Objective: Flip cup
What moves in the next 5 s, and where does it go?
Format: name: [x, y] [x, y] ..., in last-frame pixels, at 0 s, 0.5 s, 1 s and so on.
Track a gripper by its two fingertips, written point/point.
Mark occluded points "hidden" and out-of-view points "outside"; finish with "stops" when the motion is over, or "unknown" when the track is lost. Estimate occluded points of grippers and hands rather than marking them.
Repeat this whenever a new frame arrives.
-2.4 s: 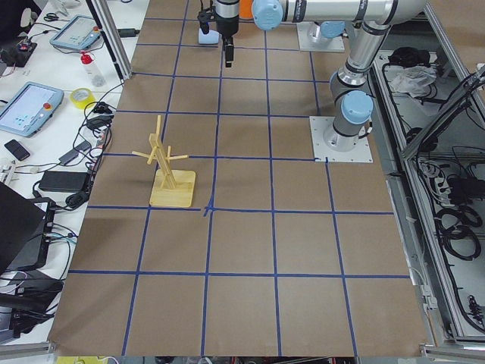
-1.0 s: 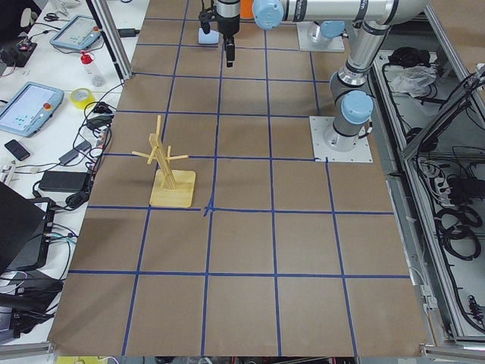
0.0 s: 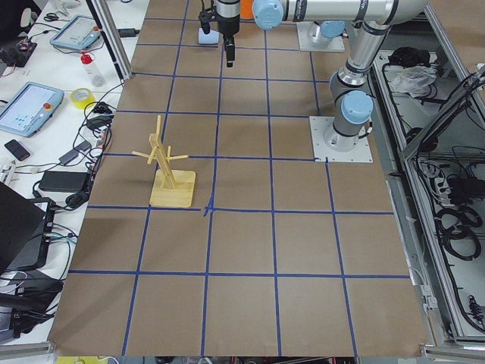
robot's right gripper: outside outside [205, 8]/outside [208, 32]/[211, 22] [208, 40]/[211, 30] [207, 42]/[209, 32] [206, 44]/[208, 34] [206, 44]/[208, 37] [204, 39]/[205, 35] [204, 38]/[203, 35] [209, 49]/[208, 46]

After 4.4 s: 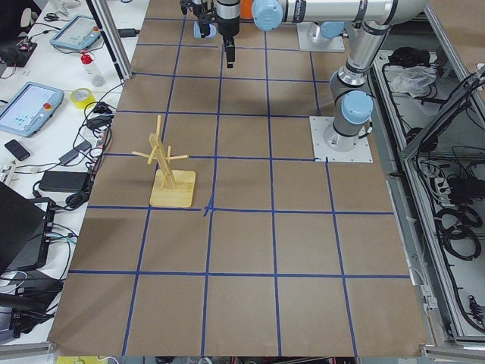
light blue cup: [205, 30] [207, 39] [209, 48] [211, 56] [214, 69] [215, 78] stops
robot's right gripper: [203, 37]/[203, 33] [209, 48]/[207, 45] [211, 55]/[208, 53] [215, 62]/[210, 60] [216, 75]/[211, 74] [218, 83]/[213, 82] [218, 85]/[213, 84] [223, 85]/[210, 83] [221, 75]/[204, 70] [216, 46]/[199, 37] [216, 14]/[202, 1]

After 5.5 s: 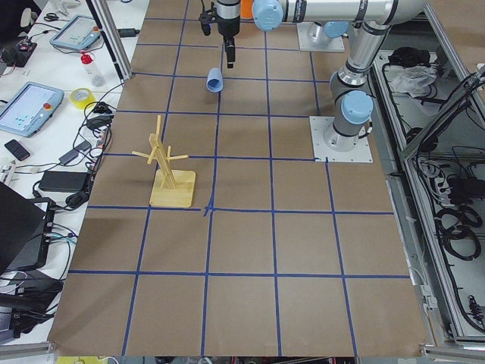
robot's left gripper: [230, 69]/[227, 54] [228, 72]/[226, 56] [218, 74]/[216, 55] [210, 81]/[208, 61] [209, 85]/[207, 65] [211, 85]/[210, 67] [211, 87]/[210, 69] [214, 85]/[213, 68] [217, 85]/[215, 68] [217, 80]/[217, 73] [215, 75]/[215, 73]

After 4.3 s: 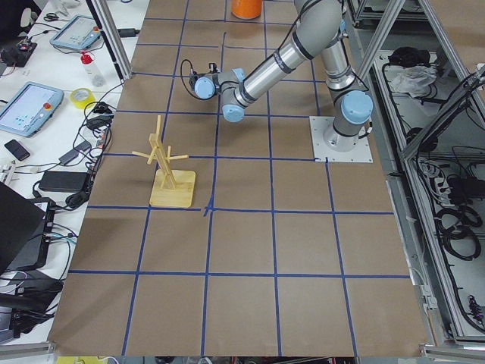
light blue cup: [214, 80] [212, 79] [210, 79] [204, 91] [197, 105] [192, 117] [189, 120] [186, 122] stops
robot's left gripper: [217, 83]/[216, 71] [216, 78]/[216, 74] [210, 74]/[210, 72] [209, 87]/[209, 86] [201, 98]/[201, 97] [191, 110]/[191, 109] [186, 113]/[187, 112] [188, 116]/[188, 115] [187, 117]/[188, 110] [184, 100]/[187, 86] [205, 73]/[208, 59]

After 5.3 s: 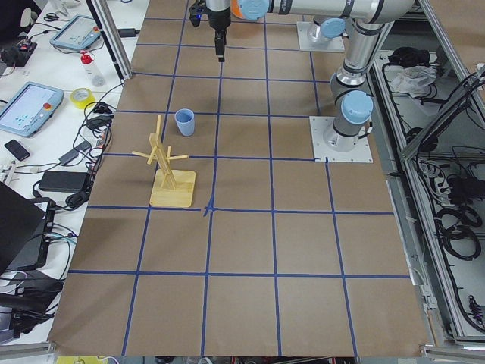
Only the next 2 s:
robot's left gripper: [221, 63]/[223, 48] [238, 62]/[237, 46] [229, 62]/[228, 46] [228, 64]/[227, 49] [225, 64]/[224, 49]

